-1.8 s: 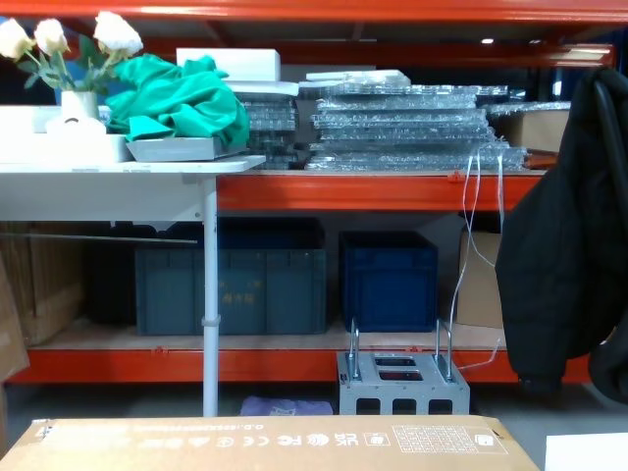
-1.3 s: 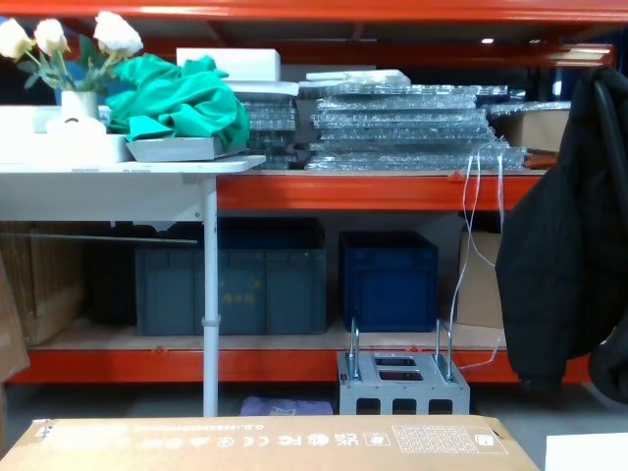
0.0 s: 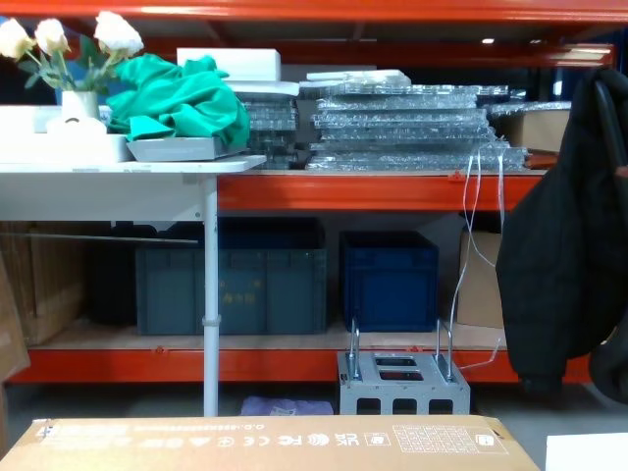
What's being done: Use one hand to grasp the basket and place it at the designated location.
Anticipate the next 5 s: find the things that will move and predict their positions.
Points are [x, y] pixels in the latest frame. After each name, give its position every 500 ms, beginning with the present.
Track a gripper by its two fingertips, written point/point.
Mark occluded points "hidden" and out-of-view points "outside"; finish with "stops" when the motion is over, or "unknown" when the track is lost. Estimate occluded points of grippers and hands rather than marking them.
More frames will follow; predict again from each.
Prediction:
clear plastic basket with red-brown handle: hidden hidden [581, 319] [567, 331] [538, 356] [502, 391] [432, 417] [407, 427] [409, 444] [413, 456] [417, 464]
black two-finger gripper: outside outside outside outside [571, 240]/[589, 261] [548, 269]/[571, 292] [483, 341]/[514, 371] [442, 372]/[464, 402] [442, 427]/[463, 451] [439, 462]/[460, 469] [436, 469]/[456, 469]

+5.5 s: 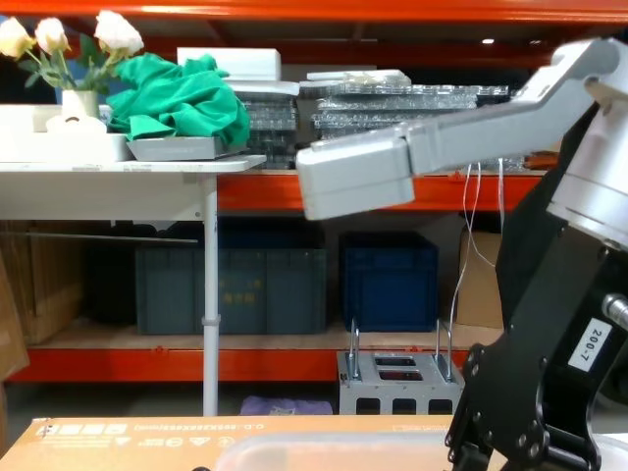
black two-finger gripper: [442, 469]/[464, 469] [430, 469]/[486, 469] [438, 410]/[481, 469] [446, 365]/[486, 450] [454, 331]/[499, 414] [457, 332]/[505, 418] [458, 397]/[516, 457] [463, 453]/[530, 469] [463, 469]/[531, 469] [467, 469]/[524, 469] [476, 469]/[515, 469]

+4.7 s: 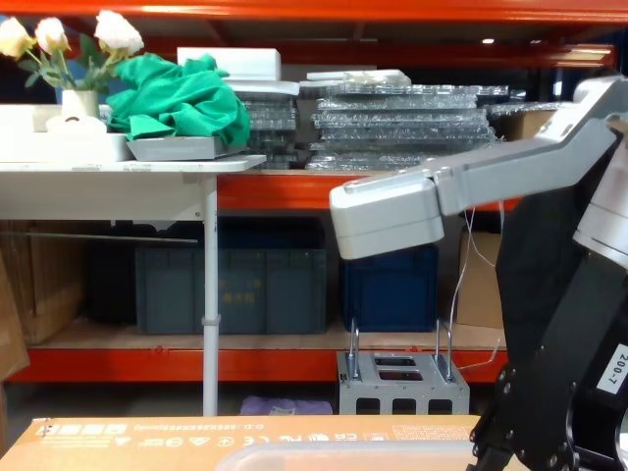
clear plastic basket with red-brown handle: [420, 469] [422, 469] [425, 466] [431, 456] [441, 437] [478, 413] [515, 389] [541, 366] [565, 343] [588, 328] [609, 318]
black two-finger gripper: [471, 469]/[520, 469] [479, 469]/[512, 469] [482, 469]/[504, 469] [469, 457]/[491, 466] [477, 402]/[491, 433] [515, 344]/[525, 370] [554, 286]/[559, 308] outside outside outside outside

